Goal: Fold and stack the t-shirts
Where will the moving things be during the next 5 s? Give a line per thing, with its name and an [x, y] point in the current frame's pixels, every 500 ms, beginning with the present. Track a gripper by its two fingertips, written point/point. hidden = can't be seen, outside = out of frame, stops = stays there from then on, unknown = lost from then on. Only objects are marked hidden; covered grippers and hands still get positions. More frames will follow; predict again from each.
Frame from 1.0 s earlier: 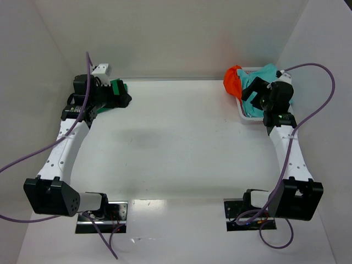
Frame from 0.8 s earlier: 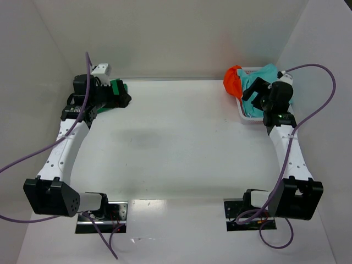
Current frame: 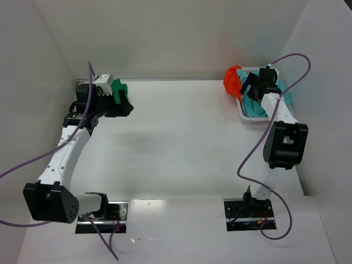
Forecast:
teal t-shirt: [263, 92] [264, 92] [264, 92] [260, 84] [223, 97] [225, 96] [205, 93] [183, 88] [168, 106] [154, 127] [115, 103]
robot's left gripper: [116, 107]/[133, 107] [116, 108]/[133, 108] [117, 108]/[134, 109] [138, 111]/[149, 117] [162, 97]/[170, 107] [202, 111]/[210, 120] [206, 110]/[206, 110] [173, 88]/[173, 88] [114, 67]/[114, 67] [134, 96]/[134, 96] [93, 66]/[93, 66]
robot's right gripper: [243, 92]/[258, 99] [244, 94]/[253, 98] [244, 95]/[244, 95] [231, 67]/[231, 67] [210, 56]/[210, 56] [203, 56]/[203, 56] [203, 56]/[203, 56] [208, 51]/[208, 51] [205, 37]/[205, 37] [183, 69]/[183, 69] [145, 54]/[145, 54]

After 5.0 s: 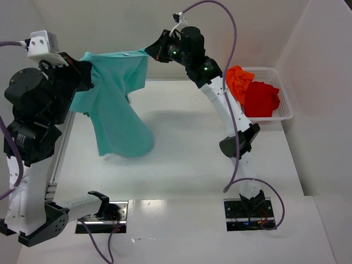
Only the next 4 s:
teal t-shirt: [113, 102] [167, 114] [175, 119] [177, 122] [177, 122] [177, 122] [177, 122] [178, 120] [178, 117]
robot's left gripper: [92, 60]/[92, 60] [178, 127]/[180, 128] [164, 118]/[179, 123] [118, 121]/[133, 115] [121, 129]/[135, 124] [119, 134]/[133, 128] [120, 134]/[133, 128] [120, 133]/[132, 128] [130, 132]/[130, 132]
robot's right gripper: [146, 49]/[146, 49] [209, 80]/[212, 81] [202, 94]/[218, 97] [202, 118]/[218, 121] [190, 130]/[206, 132] [182, 156]/[197, 156] [181, 165]/[195, 164] [189, 163]/[192, 163] [199, 147]/[199, 147]

